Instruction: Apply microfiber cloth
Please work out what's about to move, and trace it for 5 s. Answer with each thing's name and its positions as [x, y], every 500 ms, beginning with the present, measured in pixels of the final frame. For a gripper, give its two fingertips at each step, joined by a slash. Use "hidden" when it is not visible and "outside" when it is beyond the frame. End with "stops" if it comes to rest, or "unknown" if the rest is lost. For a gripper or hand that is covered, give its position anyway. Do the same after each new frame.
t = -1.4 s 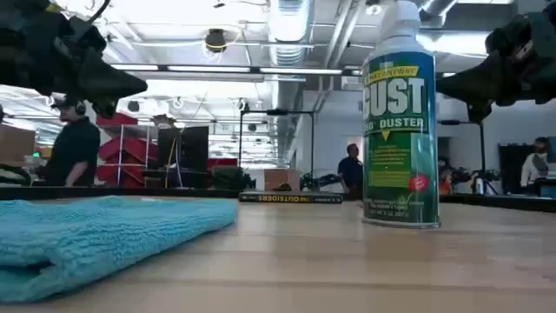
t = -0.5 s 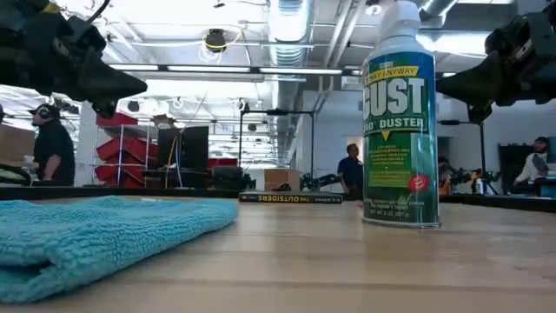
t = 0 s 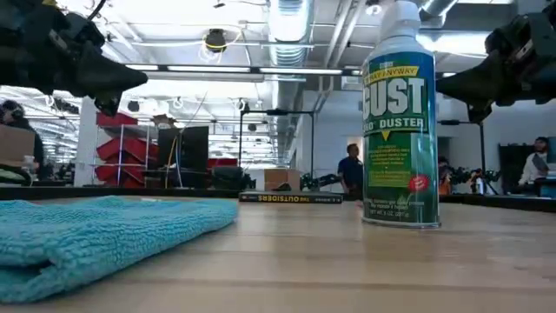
left gripper: [148, 76]/[147, 80] [179, 58]/[178, 62] [210, 40]/[209, 44] [242, 50]/[241, 55] [272, 77]/[270, 84] [304, 95]/[302, 102] [326, 120]/[324, 126] [341, 134]/[339, 138] [347, 134]/[345, 137] [393, 123]/[391, 127] [395, 182]/[394, 184]
right gripper: [434, 84]/[434, 88] [433, 83]/[434, 87] [432, 82]/[433, 86] [431, 80]/[432, 83] [433, 73]/[434, 76] [438, 63]/[439, 67] [439, 63]/[439, 67] [438, 67]/[439, 71] [437, 75]/[438, 78] [442, 48]/[443, 51] [445, 47]/[446, 50]

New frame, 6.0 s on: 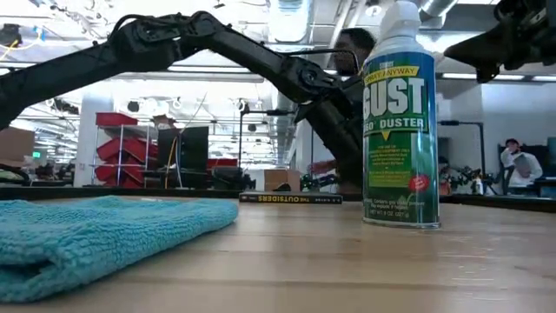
smartphone in pink case: hidden [388, 206] [384, 206] [377, 207] [333, 207] [309, 206] [307, 206] [299, 206] [288, 207] [282, 207] [282, 207]
left gripper: [391, 199]/[388, 201] [383, 201]/[380, 202] [374, 202]/[371, 203] [365, 202]/[362, 203] [337, 192]/[333, 194] [324, 189]/[320, 191] [329, 187]/[324, 190] [318, 156]/[314, 159] [303, 118]/[298, 120] [282, 102]/[277, 104] [253, 119]/[246, 120]
right gripper: [444, 51]/[445, 55] [445, 51]/[445, 54] [446, 49]/[447, 52] [448, 46]/[448, 50] [450, 44]/[450, 47] [449, 44]/[450, 48] [449, 44]/[450, 48] [443, 47]/[444, 50] [436, 50]/[437, 53] [422, 60]/[423, 64] [399, 83]/[400, 86]

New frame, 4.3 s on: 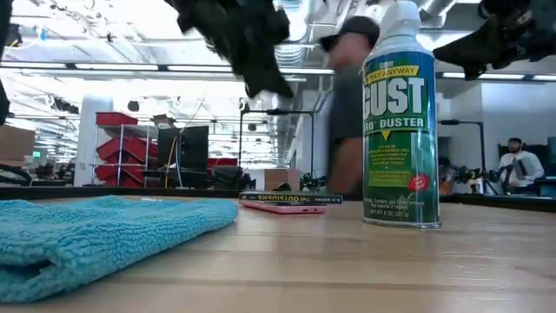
left gripper: [294, 95]/[289, 97] [264, 112]/[258, 114] [235, 130]/[228, 130] [231, 138]/[220, 146] [232, 144]/[217, 162] [241, 172]/[222, 190] [251, 182]/[232, 196] [253, 182]/[236, 196] [254, 182]/[235, 197] [253, 183]/[232, 198] [255, 178]/[235, 198]
right gripper: [432, 51]/[433, 55] [408, 74]/[409, 77] [384, 96]/[386, 100] [356, 116]/[359, 120] [328, 136]/[330, 139] [329, 162]/[332, 165] [320, 182]/[323, 184] [315, 188]/[317, 191] [310, 196]/[313, 199] [302, 202]/[306, 203] [297, 202]/[301, 204]

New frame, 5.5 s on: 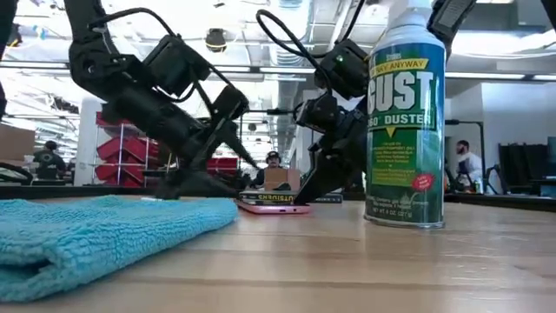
smartphone in pink case: [271, 207] [271, 207] [232, 206] [234, 206] [230, 204] [228, 198] [236, 192] [247, 185] [241, 160] [237, 142] [236, 139]
left gripper: [260, 170]/[242, 196] [268, 168]/[253, 197] [236, 188]/[211, 203] [241, 188]/[215, 203] [242, 189]/[217, 203] [240, 192]/[221, 202] [245, 190]/[233, 196] [254, 181]/[246, 187] [249, 152]/[242, 158] [245, 134]/[239, 140] [243, 134]/[236, 139]
right gripper: [294, 202]/[297, 204] [297, 203]/[301, 204] [295, 202]/[298, 205] [282, 198]/[285, 201] [266, 205]/[270, 208] [260, 205]/[264, 208] [271, 204]/[274, 206] [287, 195]/[291, 197] [278, 173]/[281, 175] [267, 160]/[271, 163] [262, 142]/[266, 145]

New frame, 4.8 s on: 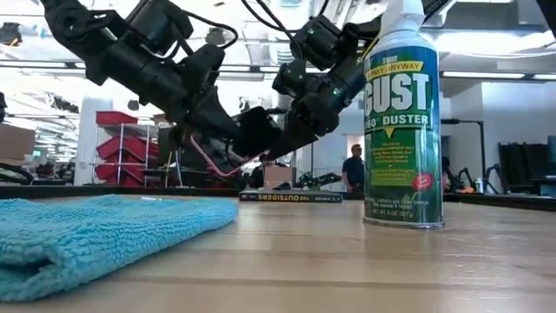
smartphone in pink case: [237, 142] [235, 135] [245, 118] [252, 106] [257, 94] [268, 92] [286, 95] [289, 88] [293, 88] [302, 90] [311, 92]
left gripper: [243, 135]/[237, 141] [242, 134]/[235, 137] [253, 122]/[248, 124] [258, 112]/[254, 113] [260, 99]/[256, 101] [271, 96]/[267, 98] [290, 100]/[287, 102] [296, 92]/[292, 94] [299, 92]/[296, 94] [307, 94]/[303, 96] [314, 96]/[311, 98]
right gripper: [264, 157]/[268, 160] [259, 120]/[262, 123] [262, 105]/[265, 108] [292, 70]/[295, 73] [335, 44]/[337, 47] [354, 27]/[359, 30] [361, 13]/[372, 17] outside outside outside outside

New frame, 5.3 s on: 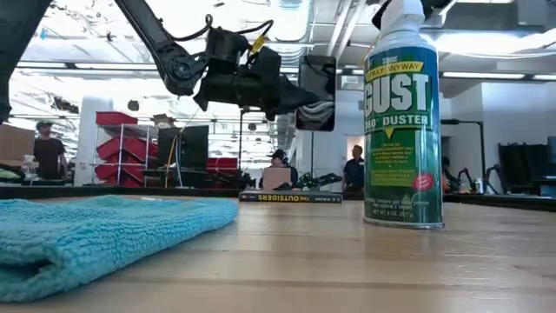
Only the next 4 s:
smartphone in pink case: [316, 93] [317, 93] [320, 91] [322, 93] [322, 95] [316, 101] [300, 96] [288, 88] [284, 88]
left gripper: [319, 97]/[315, 99] [320, 97]/[317, 99] [323, 95]/[320, 97] [325, 97]/[321, 99] [324, 101]/[321, 102] [319, 106]/[315, 107] [304, 102]/[300, 103] [292, 94]/[288, 95] [289, 94]/[284, 95]

